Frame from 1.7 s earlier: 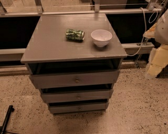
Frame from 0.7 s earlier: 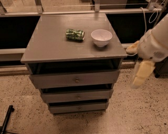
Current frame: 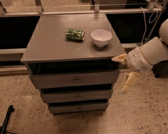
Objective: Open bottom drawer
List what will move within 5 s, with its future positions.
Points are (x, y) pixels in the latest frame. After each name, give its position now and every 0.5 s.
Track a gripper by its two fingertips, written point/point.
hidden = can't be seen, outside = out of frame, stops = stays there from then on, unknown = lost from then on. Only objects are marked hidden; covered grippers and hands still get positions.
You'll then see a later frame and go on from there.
robot gripper with yellow fingers: (112, 59)/(122, 93) (111, 76)/(119, 110) (108, 84)/(115, 118) (104, 88)/(110, 121) (104, 88)/(107, 120) (103, 91)/(107, 122) (101, 95)/(105, 124) (98, 100)/(102, 126) (96, 104)/(100, 128) (94, 105)/(98, 130) (94, 104)/(99, 127)

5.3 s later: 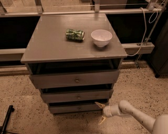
grey wooden drawer with knob: (78, 106) (78, 106) (78, 106) (78, 106) (78, 106) (78, 107) (78, 108) (78, 110) stops
robot gripper with yellow fingers: (95, 102)/(99, 124) (96, 100)/(99, 121) (98, 99)/(101, 119) (98, 100)/(100, 118) (96, 100)/(97, 115) (95, 101)/(96, 111) (94, 104)/(95, 110) (94, 105)/(96, 117) (95, 101)/(97, 121) (95, 101)/(97, 121) (95, 102)/(97, 123)

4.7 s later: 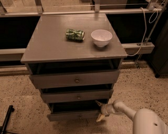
grey wooden drawer with knob: (78, 110) (78, 110) (78, 110) (78, 111) (79, 113) (79, 116) stops
robot gripper with yellow fingers: (95, 101)/(97, 121) (95, 102)/(97, 123) (94, 105)/(96, 124) (93, 108)/(95, 123) (93, 114)/(95, 128) (93, 118)/(96, 133) (92, 114)/(96, 129) (91, 110)/(94, 121) (91, 109)/(92, 111) (92, 111)/(92, 113) (92, 114)/(92, 116)

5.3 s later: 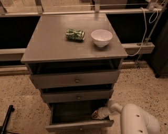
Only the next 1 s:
grey wooden drawer with knob: (79, 116) (80, 119) (80, 122)
robot gripper with yellow fingers: (92, 116)/(92, 118) (91, 122)/(92, 123) (91, 127)/(92, 130)

